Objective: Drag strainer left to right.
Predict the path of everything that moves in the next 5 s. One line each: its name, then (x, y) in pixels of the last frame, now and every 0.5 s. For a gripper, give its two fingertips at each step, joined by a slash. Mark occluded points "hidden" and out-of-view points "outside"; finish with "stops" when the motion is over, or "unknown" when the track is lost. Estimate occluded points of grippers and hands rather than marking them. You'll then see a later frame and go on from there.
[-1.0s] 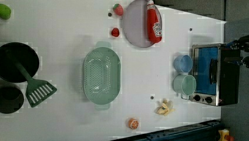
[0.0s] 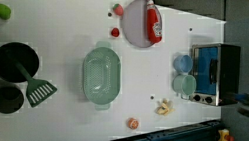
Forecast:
green oval strainer: (102, 76) (102, 76) (102, 76) (102, 76) (105, 77) (108, 78) (117, 78) (129, 76) (140, 74) (148, 74) (160, 74)
black robot gripper: (222, 95)/(237, 109) (146, 85)/(160, 99) (117, 79)/(128, 98) (100, 77)/(107, 96) (105, 73)/(110, 91) (113, 69)/(117, 87) (121, 70)/(124, 87) (131, 68)/(133, 86) (141, 68)/(142, 84) (149, 68)/(151, 83) (159, 68)/(161, 83)

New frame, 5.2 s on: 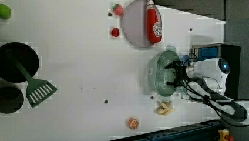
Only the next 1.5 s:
black robot gripper: (164, 68)/(165, 83) (168, 69)/(169, 83) (187, 68)/(192, 85) (207, 67)/(215, 86)

